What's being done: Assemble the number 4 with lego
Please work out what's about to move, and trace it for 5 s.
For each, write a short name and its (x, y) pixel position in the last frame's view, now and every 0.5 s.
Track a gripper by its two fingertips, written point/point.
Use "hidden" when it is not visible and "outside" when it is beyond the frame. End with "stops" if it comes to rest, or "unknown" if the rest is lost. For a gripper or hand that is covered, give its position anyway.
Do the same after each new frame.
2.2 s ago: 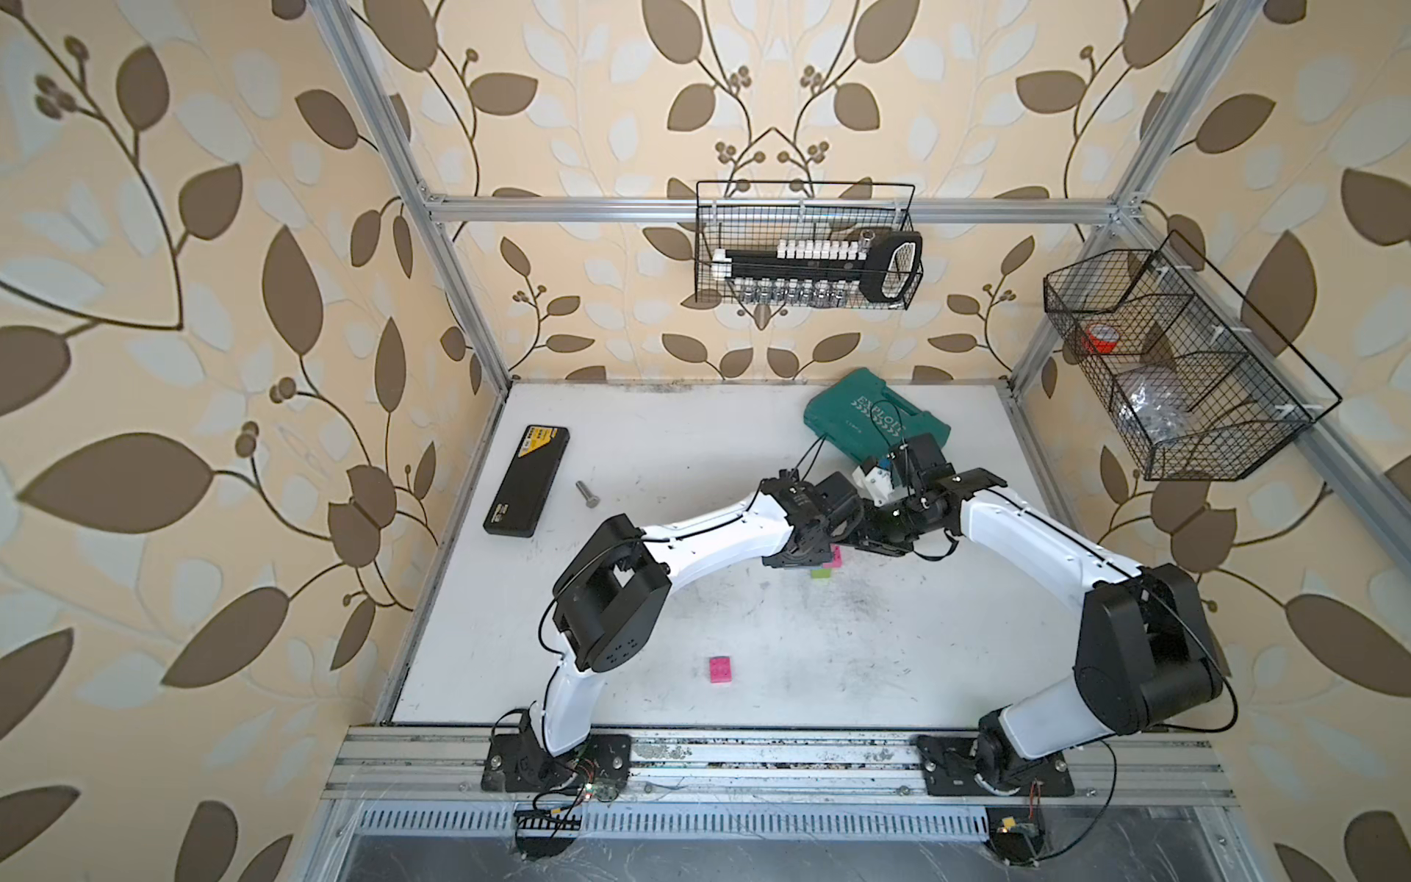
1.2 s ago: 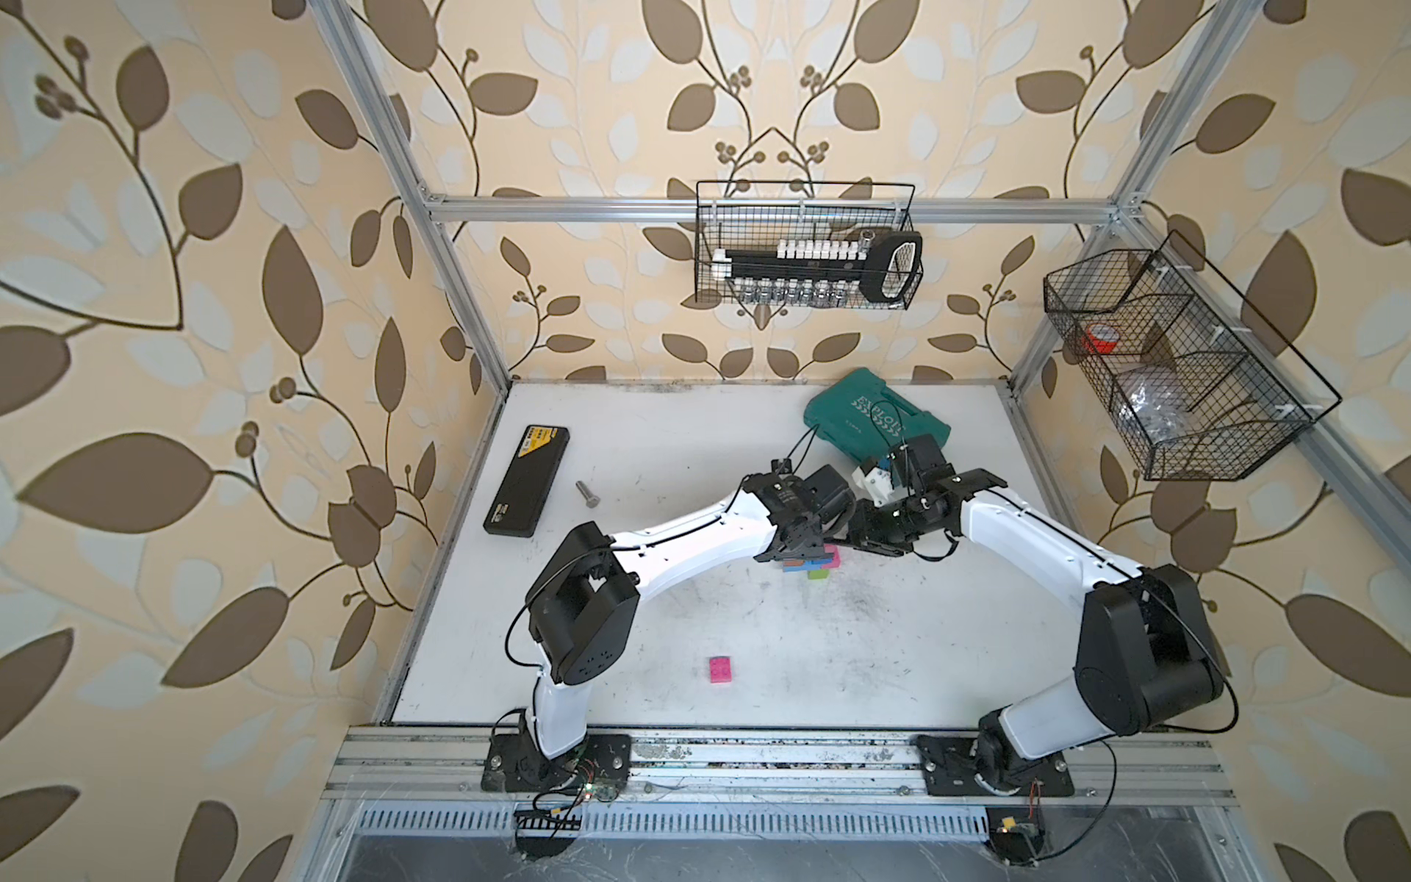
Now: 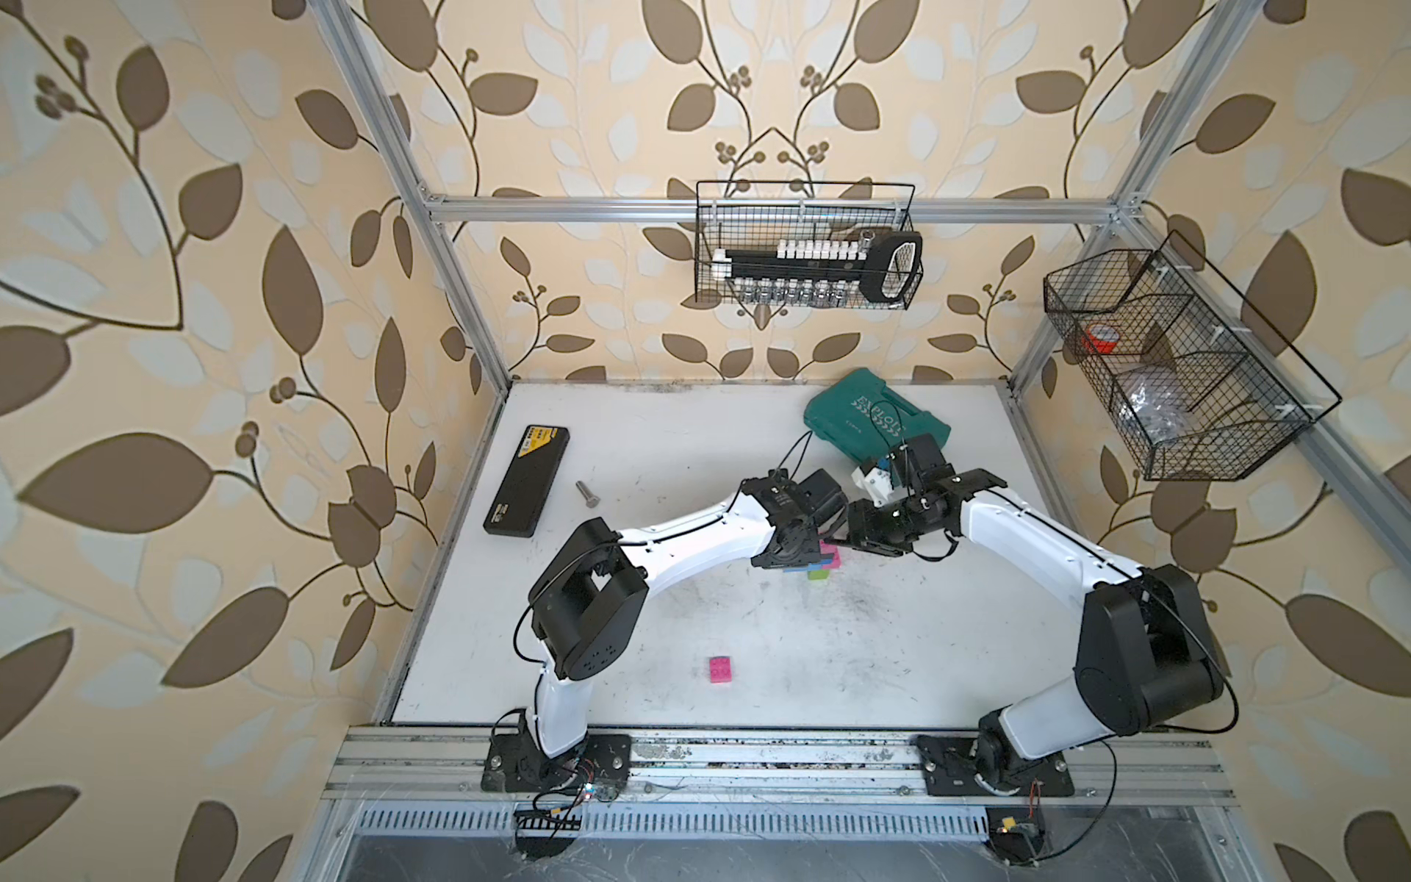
robot's left gripper: (779, 553)/(793, 551) (782, 552)/(793, 551) (784, 553)/(792, 552) (770, 553)/(795, 551) (754, 536)/(789, 535) (712, 605)/(752, 617) (705, 665)/(739, 675) (712, 666)/(745, 672) (704, 665)/(737, 671) (709, 667)/(731, 672) (726, 631)/(746, 635)

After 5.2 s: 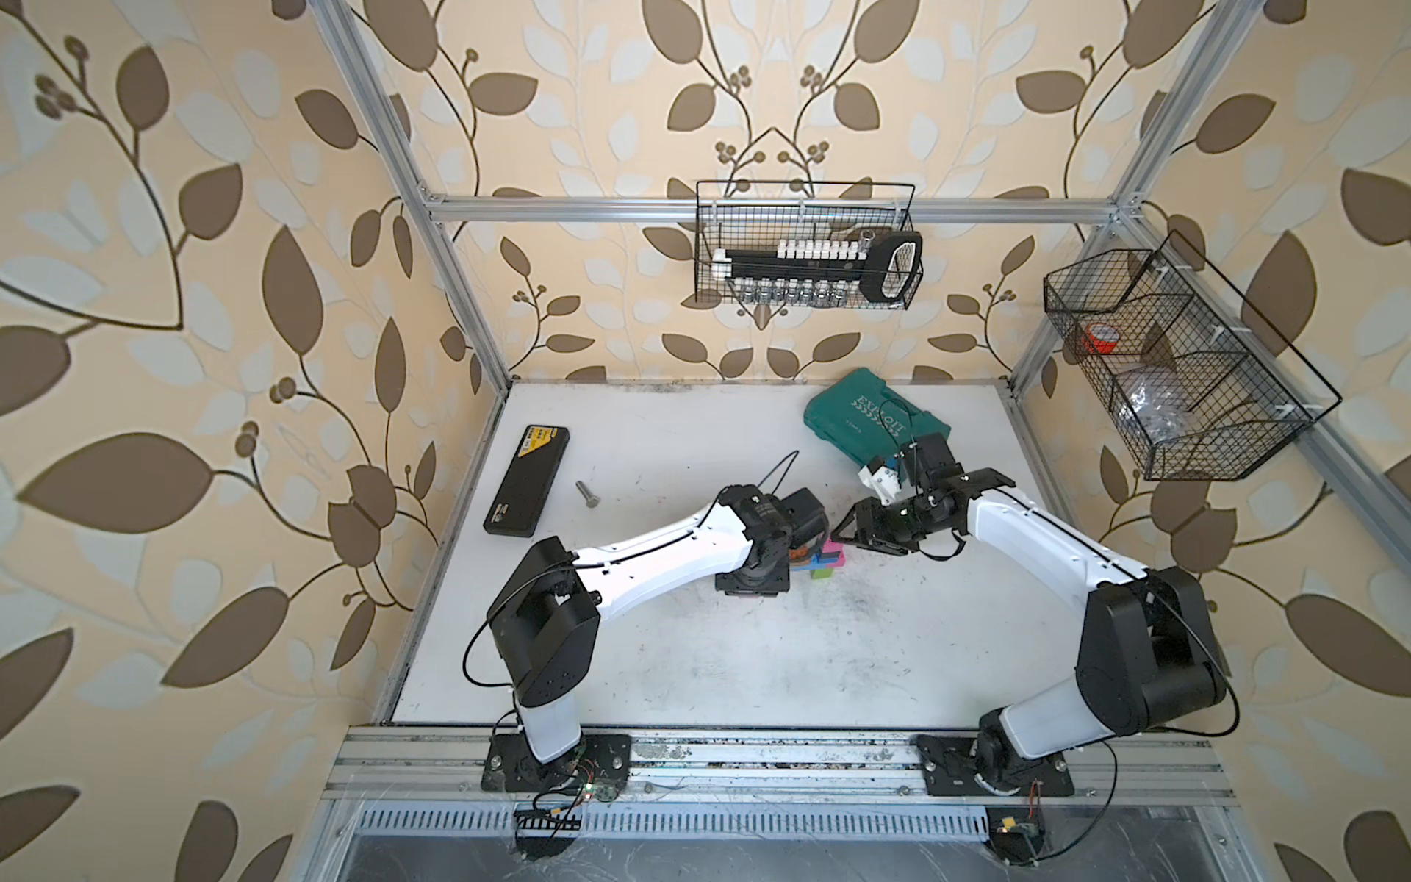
robot's left gripper: (738, 583)/(758, 583) (766, 537)/(787, 535) (770, 543)/(790, 541) (780, 553)/(800, 550) stops

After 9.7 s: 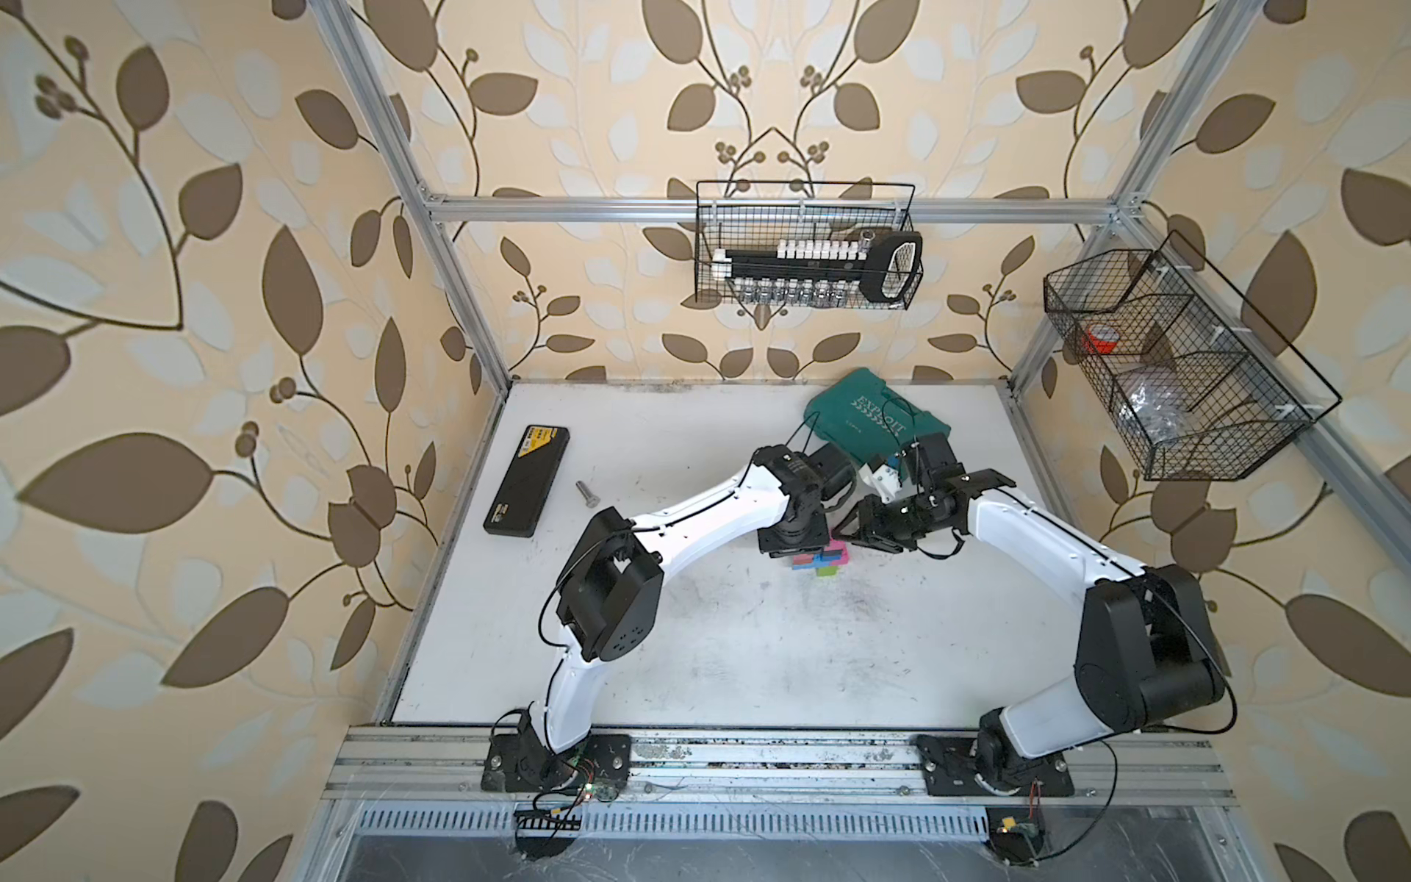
multicolored lego assembly: (825, 553) (825, 553) (825, 553) (824, 553) (822, 553) (816, 555) (798, 560) (791, 560) stops
pink lego brick: (802, 551) (802, 551) (802, 551) (802, 551) (800, 551) (791, 555) (767, 564) stops
robot's left gripper: (785, 552)/(805, 550) (786, 550)/(803, 549) (792, 550)/(803, 548) (782, 550)/(806, 548) (769, 537)/(802, 535) (742, 541)/(779, 539) (727, 547)/(765, 544) (702, 559)/(747, 555) (663, 581)/(724, 577) stops
robot's right gripper: (836, 536)/(852, 541) (836, 536)/(852, 541) (836, 535)/(852, 541) (837, 535)/(853, 540) (833, 535)/(848, 541) (827, 537)/(844, 542) (823, 530)/(842, 536) (813, 528)/(843, 528) (797, 571)/(817, 532) (784, 574)/(789, 531) (782, 582)/(784, 558)

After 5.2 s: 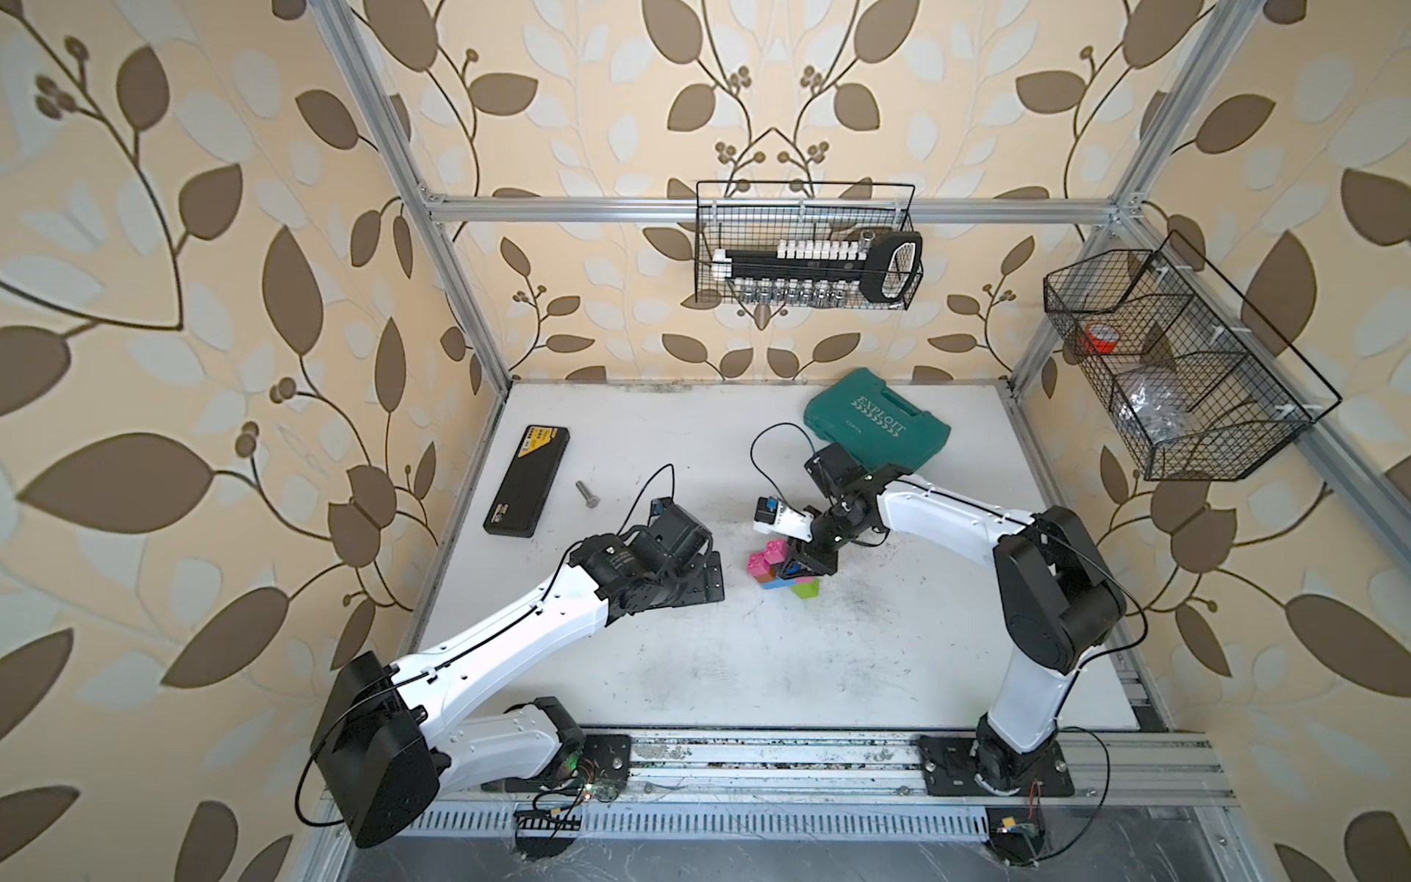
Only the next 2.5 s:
robot's left gripper: (657, 587)/(717, 579) (656, 586)/(716, 577) (654, 585)/(714, 576) (646, 566)/(706, 563) (602, 529)/(661, 527) (579, 510)/(634, 512)
robot's right gripper: (782, 574)/(783, 558) (780, 577)/(784, 558) (780, 564)/(787, 545) (801, 522)/(824, 501) (862, 499)/(906, 485) (900, 503)/(952, 499)

